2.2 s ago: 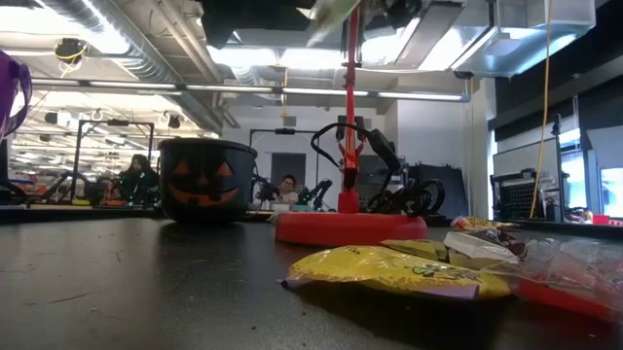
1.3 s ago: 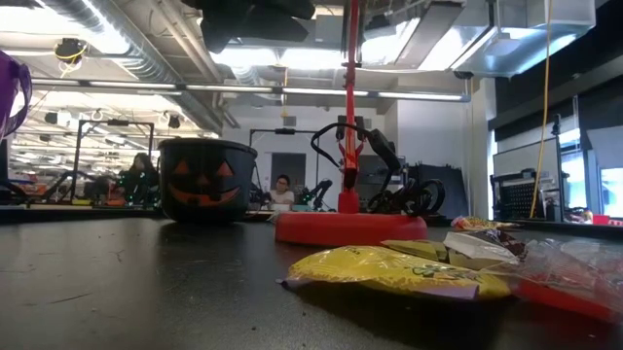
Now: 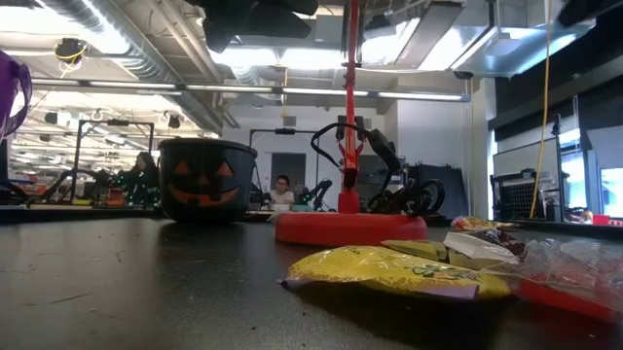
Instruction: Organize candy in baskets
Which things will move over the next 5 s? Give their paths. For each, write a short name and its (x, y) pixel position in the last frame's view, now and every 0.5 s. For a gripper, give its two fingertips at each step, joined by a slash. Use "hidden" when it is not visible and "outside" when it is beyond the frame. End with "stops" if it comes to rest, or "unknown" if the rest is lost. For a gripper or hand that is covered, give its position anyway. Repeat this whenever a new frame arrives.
puffy yellow candy packet: (472, 225) (472, 225) (472, 225) (472, 225) (472, 225) (472, 225) (472, 225) (472, 225) (467, 208) (453, 166) (439, 124)
left gripper: (311, 33)/(317, 10) (311, 33)/(317, 10) (309, 35)/(316, 11) (306, 38)/(312, 14) (301, 44)/(307, 23) (300, 46)/(306, 26) (301, 46)/(307, 25) (300, 47)/(306, 26) (299, 48)/(305, 28) (298, 50)/(305, 31) (298, 52)/(305, 33)
right gripper: (559, 19)/(564, 25) (495, 59)/(500, 64) (471, 58)/(476, 62) (451, 74)/(457, 78) (434, 94)/(439, 99) (459, 158)/(468, 163) (472, 193)/(483, 193) (473, 217)/(485, 214) (469, 211)/(481, 209) (460, 165)/(469, 167) (451, 120)/(458, 124)

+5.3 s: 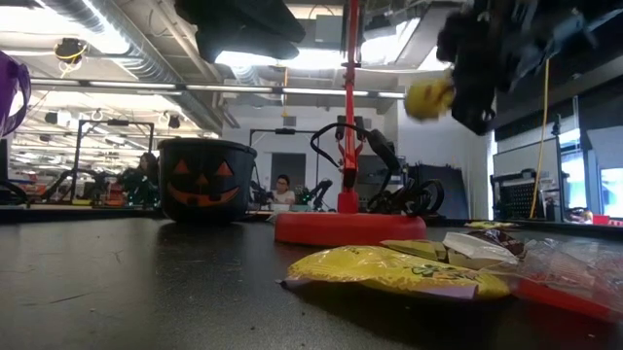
puffy yellow candy packet: (430, 99) (406, 67) (382, 35) (362, 11) (358, 18) (355, 23) (354, 20) (356, 24) (374, 15) (341, 12) (343, 27)
left gripper: (298, 53)/(305, 35) (303, 48)/(311, 30) (308, 43)/(317, 25) (312, 38)/(323, 19) (313, 35)/(326, 11) (315, 32)/(328, 5) (316, 32)/(329, 6) (317, 33)/(330, 7) (317, 33)/(330, 7) (323, 21)/(333, 0) (326, 23)/(331, 2)
right gripper: (446, 92)/(451, 99) (420, 65)/(425, 73) (395, 38)/(400, 46) (374, 18)/(379, 27) (369, 24)/(374, 34) (365, 29)/(370, 39) (364, 26)/(368, 36) (365, 29)/(370, 40) (388, 22)/(393, 32) (357, 19)/(362, 30) (358, 29)/(362, 41)

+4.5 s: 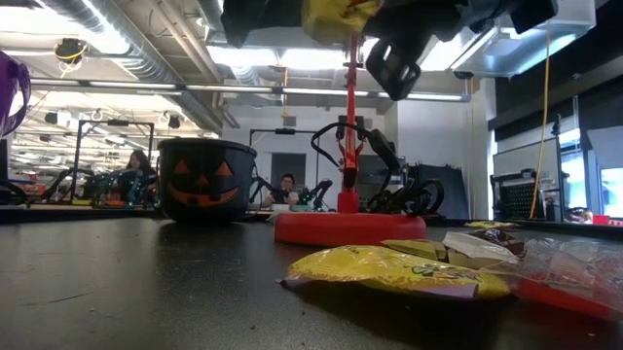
puffy yellow candy packet: (341, 12) (343, 27) (340, 35) (323, 57) (249, 14) hidden hidden hidden hidden hidden hidden
left gripper: (323, 21)/(333, 0) (326, 23)/(331, 2) (329, 22)/(331, 8) (313, 39)/(315, 29) outside outside outside outside outside outside outside
right gripper: (357, 19)/(362, 30) (358, 29)/(362, 41) (358, 29)/(362, 42) (344, 28)/(357, 51) (341, 51)/(346, 62) (342, 62)/(345, 71) (343, 65)/(346, 74) (343, 65)/(343, 75) (345, 65)/(341, 76) (349, 66)/(343, 77) (353, 66)/(344, 78)

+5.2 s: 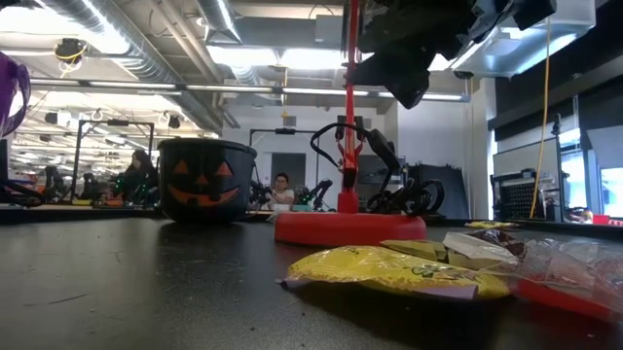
right gripper: (354, 66)/(345, 78) (386, 79)/(381, 101) (414, 102)/(413, 117) (425, 74)/(424, 90) (437, 84)/(436, 100) (467, 132)/(476, 142) (479, 167)/(494, 174) (489, 199)/(502, 199) (501, 220)/(507, 214) (501, 227)/(510, 223) (503, 231)/(513, 224)

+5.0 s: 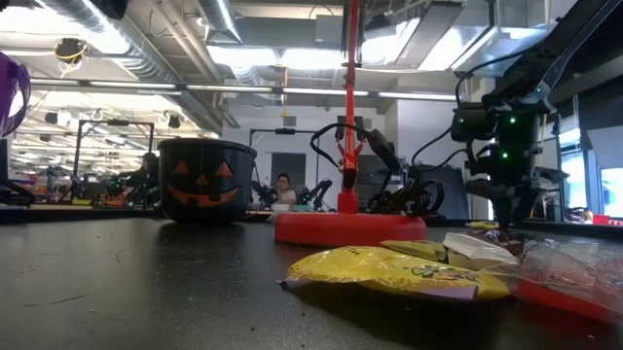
flat yellow candy packet: (492, 225) (486, 225) (486, 225) (485, 225) (481, 224) (479, 214) (468, 143) (418, 37) (356, 1) hidden (214, 4)
right gripper: (503, 231)/(513, 224) (492, 228)/(499, 224) (485, 224)/(492, 220) (476, 224)/(488, 219) (475, 230)/(488, 224) (478, 217)/(485, 214) (472, 132)/(478, 133) (460, 33)/(466, 39) outside outside outside

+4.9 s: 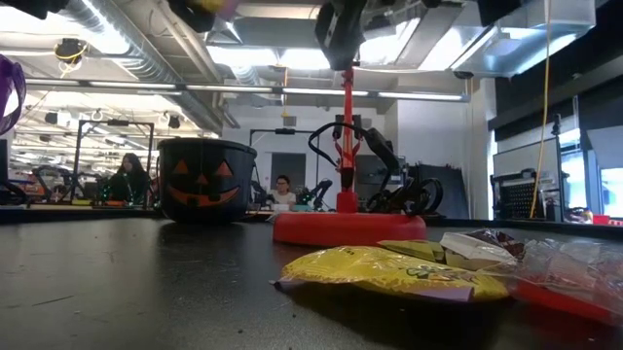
flat yellow candy packet: (216, 2) (205, 10) (195, 18) hidden hidden hidden hidden hidden hidden hidden hidden
right gripper: outside outside outside outside outside outside outside outside (298, 52)/(318, 71) (327, 61)/(342, 77) (389, 40)/(403, 57)

